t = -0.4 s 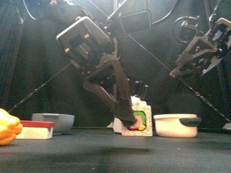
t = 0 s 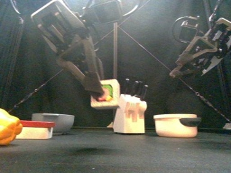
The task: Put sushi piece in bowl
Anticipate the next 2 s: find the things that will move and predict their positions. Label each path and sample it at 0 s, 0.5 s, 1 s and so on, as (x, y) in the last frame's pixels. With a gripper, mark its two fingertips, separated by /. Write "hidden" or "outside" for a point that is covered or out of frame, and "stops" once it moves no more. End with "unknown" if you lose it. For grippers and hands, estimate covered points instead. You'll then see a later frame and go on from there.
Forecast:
square toy sushi piece: (105, 94) (80, 88) (63, 85) hidden hidden
left gripper: (101, 95)/(104, 97) (77, 89)/(78, 90) (60, 85)/(61, 87) (61, 87)/(59, 93) (62, 87)/(58, 95)

